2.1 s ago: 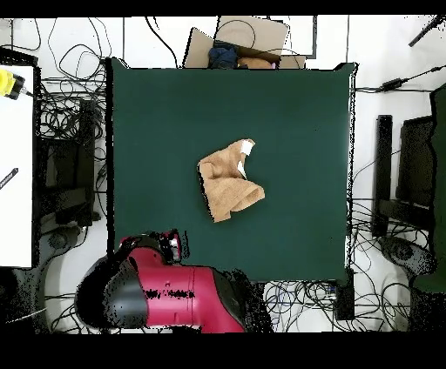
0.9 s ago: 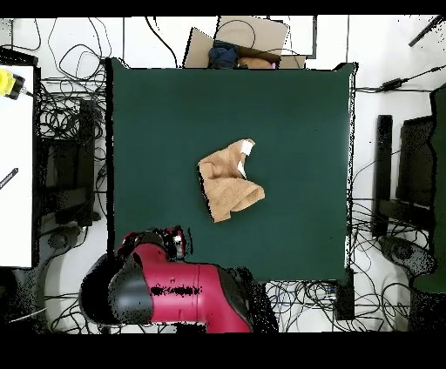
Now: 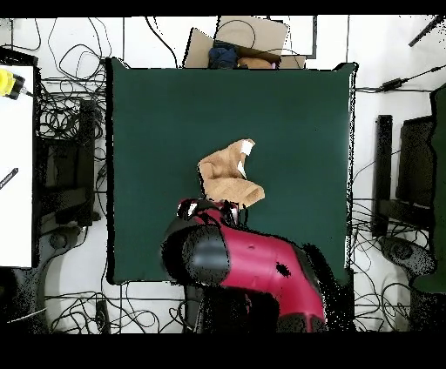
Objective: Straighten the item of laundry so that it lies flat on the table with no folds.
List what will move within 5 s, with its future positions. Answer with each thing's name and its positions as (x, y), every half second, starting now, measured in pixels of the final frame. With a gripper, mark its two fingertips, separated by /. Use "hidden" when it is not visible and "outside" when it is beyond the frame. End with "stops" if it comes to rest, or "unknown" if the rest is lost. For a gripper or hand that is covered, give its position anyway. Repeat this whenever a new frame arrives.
gripper: (204, 200)/(221, 201) (234, 187)/(250, 188) (243, 174)/(259, 175) (243, 167)/(258, 168) (241, 169)/(255, 170) (242, 171)/(256, 171) (240, 171)/(254, 171) (237, 172)/(250, 172) (234, 174)/(248, 174) (239, 173)/(253, 173) (249, 176)/(263, 177)

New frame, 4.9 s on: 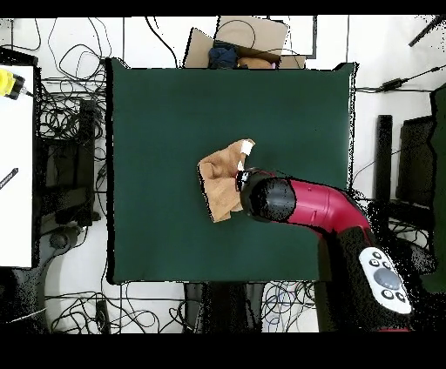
tan towel: (227, 180) (227, 180) (227, 180) (227, 180) (227, 180) (227, 180) (225, 179) (222, 178) (219, 178) (216, 177) (215, 177)
gripper: (247, 175)/(262, 176) (256, 179)/(271, 180) (262, 186)/(276, 187) (260, 196)/(274, 198) (258, 202)/(271, 204) (252, 201)/(264, 205) (242, 194)/(253, 198) (235, 187)/(246, 191) (229, 183)/(240, 187) (223, 179)/(234, 182) (221, 177)/(233, 181)

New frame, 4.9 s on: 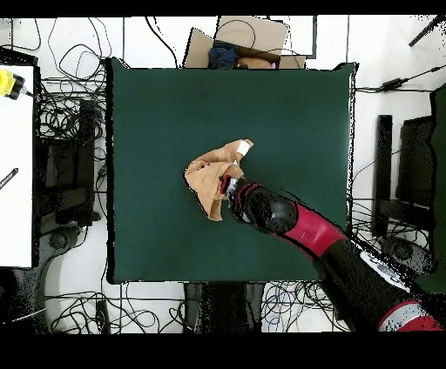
tan towel: (215, 177) (215, 177) (213, 177) (211, 177) (210, 177) (210, 178) (210, 178) (206, 184) (197, 187) stops
gripper: (221, 178)/(233, 181) (221, 175)/(232, 179) (213, 173)/(225, 176) (209, 173)/(221, 175) (204, 175)/(216, 177) (207, 174)/(220, 176) (206, 162)/(218, 164) (208, 155)/(221, 157) (208, 156)/(221, 157) (212, 161)/(225, 163) (214, 189)/(227, 191)

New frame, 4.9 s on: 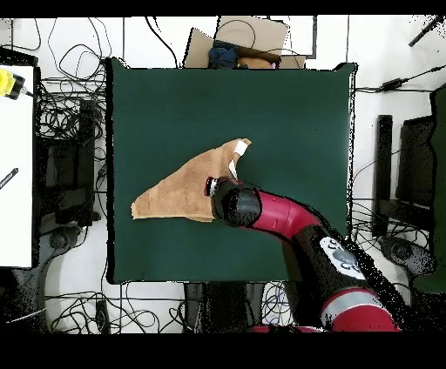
gripper: (214, 182)/(227, 183) (219, 206)/(232, 207) (231, 207)/(244, 209) (237, 202)/(250, 204) (237, 206)/(250, 208) (236, 209)/(249, 212) (239, 208)/(251, 210) (236, 216)/(248, 218) (229, 230)/(241, 232) (226, 237)/(238, 239) (222, 239)/(234, 242)

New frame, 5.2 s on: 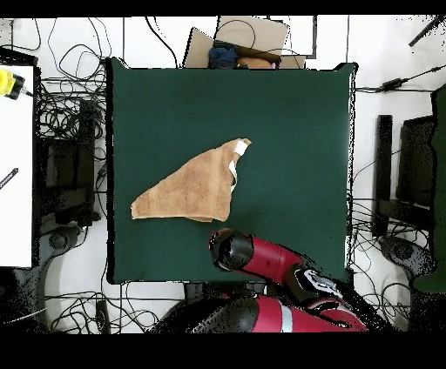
gripper: (220, 240)/(232, 243) (217, 241)/(229, 243) (216, 243)/(228, 245) (214, 246)/(227, 248) (211, 247)/(223, 248) (209, 248)/(221, 249) (209, 247)/(221, 249) (209, 247)/(221, 249) (209, 247)/(220, 248) (208, 246)/(220, 246) (210, 232)/(222, 232)

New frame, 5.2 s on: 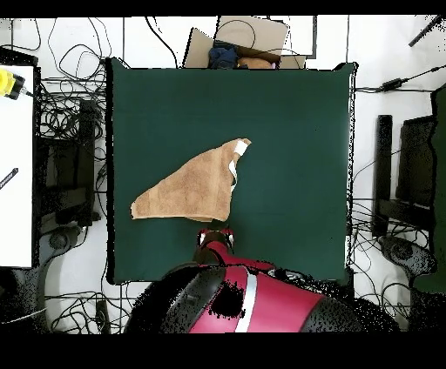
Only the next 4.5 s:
gripper: (211, 225)/(223, 225) (211, 221)/(223, 221) (211, 216)/(223, 216) (212, 211)/(224, 211) (211, 208)/(224, 207) (209, 204)/(222, 204) (210, 202)/(221, 201) (215, 193)/(215, 193) (212, 190)/(212, 190) (204, 187)/(204, 187)

